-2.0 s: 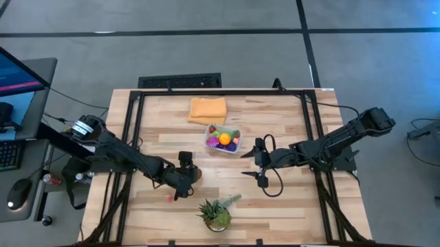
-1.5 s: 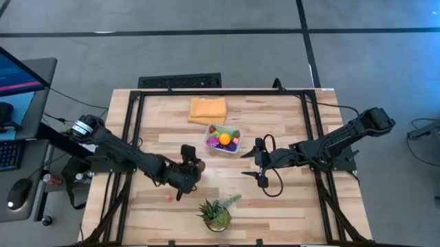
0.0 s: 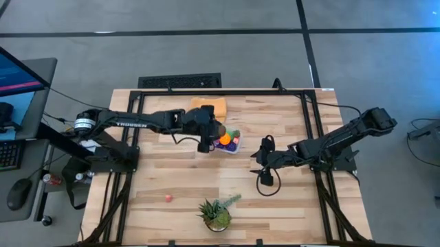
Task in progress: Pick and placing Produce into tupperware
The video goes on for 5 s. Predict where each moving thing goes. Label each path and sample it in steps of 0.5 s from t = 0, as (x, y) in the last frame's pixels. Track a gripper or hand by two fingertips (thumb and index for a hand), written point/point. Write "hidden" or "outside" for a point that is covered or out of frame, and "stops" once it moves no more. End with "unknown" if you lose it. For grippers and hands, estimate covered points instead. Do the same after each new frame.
brown kiwi: (219, 130) (216, 122) (214, 123) (214, 127) (215, 129) stops
robot's left gripper: (222, 126)/(221, 137) (219, 117)/(218, 127) (216, 120)/(215, 128) (216, 123)/(216, 131) (217, 127)/(216, 134) (218, 126)/(217, 134) (220, 124)/(219, 133) (220, 121)/(219, 130) (225, 113)/(224, 123) (223, 119)/(218, 132) (198, 141)/(193, 157)

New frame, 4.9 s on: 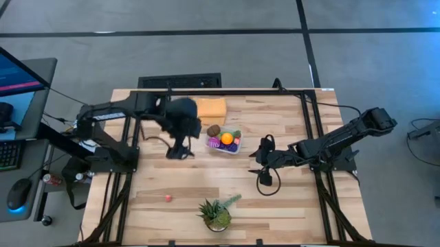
robot's left gripper: (199, 138)/(194, 152) (188, 149)/(186, 167) (171, 153)/(174, 170) (164, 165)/(169, 180) (168, 161)/(176, 174) (171, 178)/(173, 193) (169, 185)/(170, 200) (170, 188)/(171, 202) stops

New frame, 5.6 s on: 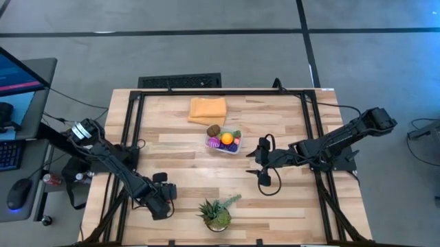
small pink fruit: (168, 198) hidden hidden hidden hidden hidden hidden hidden hidden (201, 146) (207, 143)
robot's left gripper: (169, 194)/(170, 202) (172, 193)/(172, 197) (170, 189)/(170, 197) (167, 188)/(168, 197) (168, 189)/(168, 195) (169, 189)/(169, 192) (171, 187)/(171, 190) (176, 177)/(176, 180) (187, 162)/(187, 165) (198, 146)/(198, 149) (208, 137)/(208, 140)

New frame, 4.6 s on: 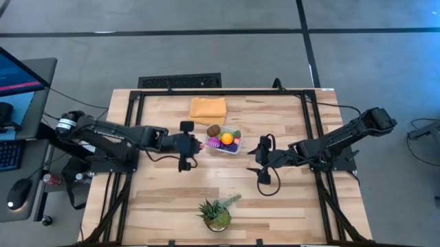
small pink fruit: (201, 146) (209, 142) (216, 139) (222, 136) (223, 142) (224, 146) stops
robot's left gripper: (201, 144)/(201, 148) (210, 134)/(209, 137) (218, 132)/(217, 135) (223, 135)/(222, 137) (223, 134)/(222, 137) (223, 131)/(222, 138) (223, 131)/(222, 137) (214, 117)/(215, 124) (216, 118)/(215, 125) (190, 120)/(190, 128) (173, 131)/(172, 140)
robot's right gripper: (247, 169)/(247, 155) (247, 160)/(249, 147) (249, 158)/(252, 145) (249, 158)/(252, 145) (249, 158)/(252, 145) (249, 158)/(252, 145) (249, 158)/(252, 145) (251, 154)/(253, 141) (253, 139)/(259, 128) (254, 141)/(260, 128) (263, 142)/(265, 129)

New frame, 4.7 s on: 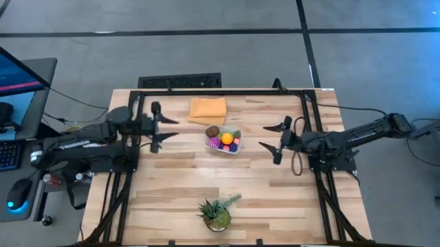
robot's left gripper: (181, 122)/(181, 130) (171, 133)/(170, 141) (171, 138)/(170, 146) (171, 146)/(170, 154) (173, 147)/(171, 155) (174, 151)/(171, 159) (165, 154)/(162, 162) (169, 149)/(167, 157) (171, 150)/(169, 157) (172, 145)/(171, 152) (174, 142)/(173, 149)
robot's right gripper: (258, 142)/(262, 128) (264, 142)/(266, 128) (265, 143)/(267, 129) (266, 148)/(266, 134) (270, 145)/(271, 132) (272, 145)/(273, 132) (275, 145)/(275, 132) (275, 143)/(276, 130) (274, 143)/(275, 130) (273, 147)/(274, 134) (271, 146)/(273, 133)

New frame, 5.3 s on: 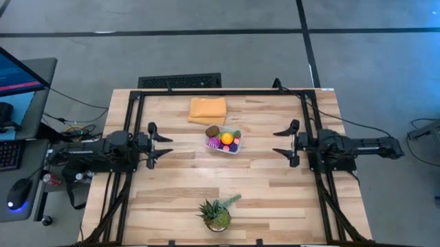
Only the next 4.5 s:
human hand: outside outside outside outside outside outside outside outside (1, 246)/(10, 242) (2, 209)/(17, 197)

